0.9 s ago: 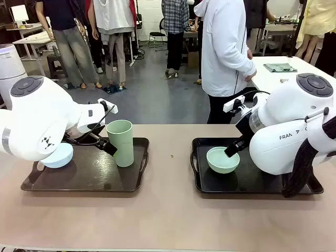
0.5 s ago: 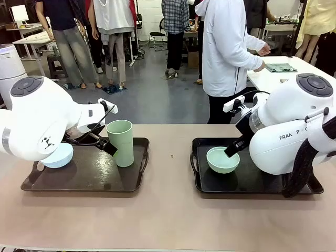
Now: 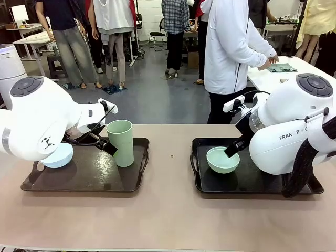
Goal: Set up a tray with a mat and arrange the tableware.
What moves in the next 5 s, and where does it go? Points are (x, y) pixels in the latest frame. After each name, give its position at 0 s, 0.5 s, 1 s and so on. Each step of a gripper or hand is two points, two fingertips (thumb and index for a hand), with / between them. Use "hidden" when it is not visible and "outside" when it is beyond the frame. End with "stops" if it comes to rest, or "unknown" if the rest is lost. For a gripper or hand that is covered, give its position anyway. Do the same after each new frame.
green cloth mat: (280, 68) (267, 64) (253, 60) (240, 56) (227, 52) (208, 50) (165, 55) (139, 64) (117, 73) (94, 82) (88, 86)
hand on the left: (268, 62)/(269, 66) (255, 58)/(256, 63) (243, 55)/(243, 60) (230, 51)/(229, 57) (217, 47)/(216, 54) (200, 45)/(198, 52) (164, 47)/(160, 52) (136, 54)/(131, 59) (110, 62)/(105, 67) (84, 70)/(78, 76) (78, 75)/(72, 81)
hand on the right: (275, 58)/(278, 62) (265, 54)/(268, 59) (256, 50)/(257, 56) (246, 46)/(247, 53) (237, 42)/(237, 50) (220, 40)/(220, 49) (175, 50)/(174, 57) (149, 57)/(148, 64) (128, 64)/(127, 70) (107, 70)/(107, 77) (100, 73)/(100, 80)
robot's left gripper: (114, 154)/(97, 143) (112, 143)/(95, 132) (96, 134)/(78, 121) (96, 134)/(78, 121) (87, 139)/(69, 126) (99, 112)/(89, 110) (78, 112)/(86, 131) (79, 117)/(85, 139) (77, 115)/(83, 137) stops
robot's right gripper: (245, 143)/(227, 155) (247, 140)/(229, 153) (333, 154)/(301, 167) (313, 157)/(287, 164) (322, 153)/(306, 151) (330, 142)/(334, 122) (332, 144)/(334, 123) (335, 143)/outside stops

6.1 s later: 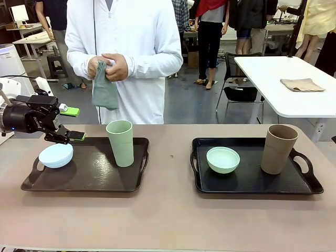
green cloth mat: (104, 88) (109, 92) (106, 83) (101, 81) (85, 78) (84, 73) (85, 75) (92, 84) (92, 77) (88, 75) (88, 73)
hand on the left: (103, 60)/(99, 66) (107, 59)/(105, 67) (90, 56)/(86, 62) (57, 47)/(57, 54) (49, 32)/(51, 40) (68, 23)/(62, 30) (74, 29)/(69, 34) (79, 37)/(80, 43) (57, 38)/(59, 45) (39, 36)/(44, 43) (45, 19)/(48, 28)
hand on the right: (102, 55)/(106, 70) (114, 61)/(112, 69) (126, 59)/(122, 65) (140, 72)/(135, 79) (127, 83)/(123, 90) (98, 55)/(95, 62) (79, 32)/(76, 37) (86, 42)/(85, 45) (113, 43)/(112, 49) (127, 36)/(129, 41) (135, 57)/(136, 63)
robot's left gripper: (78, 115)/(84, 136) (78, 115)/(84, 137) (74, 117)/(66, 126) (32, 119)/(3, 121) (26, 117)/outside (42, 121)/(16, 123) (50, 124)/(30, 129) (47, 134)/(24, 136) (47, 148)/(24, 148) (48, 149)/(26, 149) (53, 149)/(32, 150)
robot's right gripper: (335, 143)/outside (335, 143)/outside (278, 107)/(264, 98) (209, 101)/(202, 110) (212, 96)/(204, 104) (177, 97)/(179, 110) (163, 113)/(167, 127) (151, 126)/(155, 139) (138, 134)/(140, 147) (137, 133)/(138, 146) (130, 138)/(129, 151)

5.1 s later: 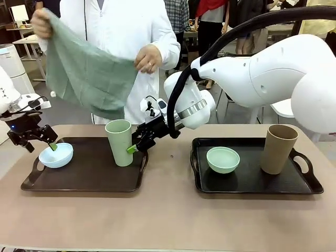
green cloth mat: (88, 73) (96, 77) (101, 78) (100, 75) (98, 72) (97, 72) (94, 79) (90, 102) (86, 135) (84, 163) (84, 166)
light blue bowl: (56, 155) (56, 155) (56, 155) (56, 155) (55, 153) (55, 153) (46, 137) (37, 124) (31, 118) (27, 114) (27, 114)
tall green cup: (120, 142) (118, 142) (117, 143) (116, 144) (116, 143) (117, 143) (110, 134) (102, 123) (99, 116) (96, 110) (96, 111)
hand on the left: (47, 15)/(49, 25) (88, 37)/(85, 43) (68, 46)/(68, 52) (48, 38)/(50, 44) (43, 30)/(46, 37) (42, 31)/(45, 38) (41, 42)/(44, 48) (33, 79)/(36, 86) (20, 132)/(24, 141) (13, 168)/(18, 178) (30, 138)/(34, 146)
hand on the right: (136, 63)/(137, 68) (102, 36)/(100, 42) (115, 33)/(115, 40) (129, 33)/(131, 39) (133, 28)/(139, 32) (132, 29)/(139, 33) (132, 41)/(138, 44) (132, 78)/(137, 85) (132, 128)/(135, 142) (130, 162)/(132, 179) (122, 127)/(124, 139)
robot's left gripper: (54, 149)/(33, 151) (57, 153)/(36, 154) (56, 153)/(39, 154) (52, 153)/(42, 154) (42, 151)/(39, 152) (42, 153)/(42, 154) (35, 141)/(35, 141) (8, 113)/(8, 113) stops
robot's right gripper: (129, 139)/(128, 152) (123, 140)/(122, 152) (117, 147)/(116, 157) (116, 150)/(116, 153) (117, 147)/(117, 155) (117, 151)/(117, 152) (113, 142)/(113, 151) (97, 115)/(97, 127) stops

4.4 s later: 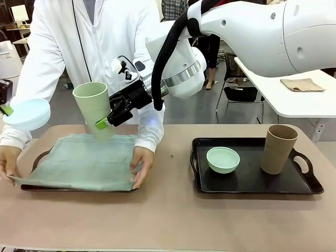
green cloth mat: (83, 162) (84, 166) (85, 169) stops
light blue bowl: (27, 114) (27, 114) (27, 114) (27, 114) (27, 114) (27, 114) (40, 132) (56, 147) (62, 156) (66, 161) (67, 165)
tall green cup: (96, 110) (96, 110) (96, 111) (96, 111) (96, 111) (96, 111) (104, 120) (111, 135) (113, 144) (114, 148) (116, 148)
hand on the left: (10, 174)/(14, 184) (27, 144)/(31, 153) (43, 114)/(48, 122) (52, 101)/(57, 108) (54, 103)/(58, 109) outside (88, 122)/(89, 128) outside outside outside (225, 108)/(220, 115)
hand on the right: (132, 169)/(134, 187) (123, 134)/(126, 147) (115, 100)/(118, 107) (113, 87)/(115, 92) outside (161, 122)/(164, 128) (169, 121)/(173, 125) outside outside outside outside
robot's left gripper: (8, 113)/(8, 114) (8, 113)/(8, 113) (8, 113)/(8, 113) (8, 113)/(8, 113) (8, 113)/(8, 113) (8, 113)/(8, 113) (20, 128)/(20, 128) (44, 150)/(44, 150) (48, 155)/(47, 155) (55, 158)/(48, 158) (60, 160)/(43, 159)
robot's right gripper: (98, 115)/(97, 127) (98, 115)/(97, 127) (98, 115)/(97, 127) (98, 115)/(97, 127) (98, 115)/(97, 127) (98, 115)/(97, 127) (104, 122)/(105, 134) (112, 142)/(114, 154) (114, 146)/(115, 159) (115, 149)/(116, 161) (117, 149)/(118, 162)

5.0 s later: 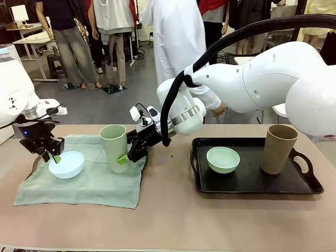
beige cloth mat: hidden hidden hidden hidden hidden hidden hidden (291, 55) (279, 52) (267, 49) (234, 59)
hand on the left: (225, 108)/(220, 115) (235, 99)/(232, 106) (246, 91)/(244, 98) (256, 83)/(255, 89) (267, 74)/(267, 80) (278, 66)/(278, 72) (288, 58)/(290, 63) (289, 52)/(291, 58) (276, 52)/(276, 58) (264, 52)/(261, 58) (227, 56)/(223, 63)
hand on the right: outside outside outside outside outside outside outside (280, 44)/(284, 48) (278, 41)/(280, 46) (276, 38)/(276, 44) (245, 47)/(243, 54)
robot's left gripper: (60, 160)/(43, 159) (58, 160)/(40, 158) (41, 149)/(22, 148) (39, 132)/(21, 130) (48, 126)/(31, 124) (48, 127)/(31, 125) (48, 127)/(31, 125) (74, 120)/(59, 125) (90, 105)/(84, 120) (90, 109)/(85, 123) (86, 112)/(81, 127)
robot's right gripper: (117, 149)/(118, 162) (122, 148)/(122, 159) (140, 145)/(137, 155) (150, 126)/(140, 135) (150, 126)/(140, 135) (152, 125)/(139, 133) (152, 126)/(140, 135) (197, 128)/(179, 125) (235, 116)/(217, 101) (261, 117)/(254, 93) (298, 121)/(299, 92)

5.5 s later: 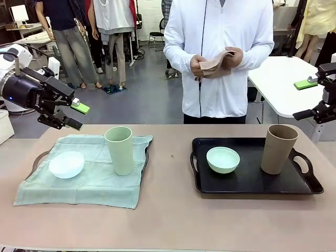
beige cloth mat: (216, 65) (247, 73) (260, 78) (268, 82) (254, 83) (240, 85) (234, 87) (242, 89) (247, 85) stops
hand on the left: (205, 60)/(203, 69) (232, 68)/(232, 76) (247, 69)/(247, 77) (258, 68)/(259, 76) (250, 63)/(251, 71) (243, 57)/(243, 65) (238, 55)/(238, 63) (241, 58)/(241, 66) (238, 60)/(240, 66) (220, 55)/(221, 60) (207, 51)/(207, 57)
hand on the right: (226, 48)/(225, 56) (262, 56)/(262, 64) (275, 60)/(274, 68) (284, 63)/(281, 72) (266, 59)/(267, 67) (249, 54)/(252, 62) (240, 53)/(245, 60) (243, 57)/(249, 63) (257, 58)/(261, 63) (283, 60)/(282, 68) (294, 68)/(290, 77)
robot's left gripper: (87, 113)/(81, 127) (87, 113)/(82, 128) (87, 113)/(82, 128) (87, 113)/(82, 128) (87, 113)/(81, 128) (87, 113)/(81, 128) (87, 113)/(82, 128) (135, 91)/(118, 103) (185, 108)/(163, 110) (193, 111)/(171, 112) (205, 117)/(184, 118)
robot's right gripper: (295, 118)/(295, 89) (296, 118)/(296, 89) (296, 118)/(296, 89) (296, 118)/(296, 89) (296, 118)/(296, 89) (296, 118)/(296, 89) (295, 118)/(296, 89) (313, 118)/(323, 103) (331, 136)/outside (333, 134)/outside (326, 122)/outside

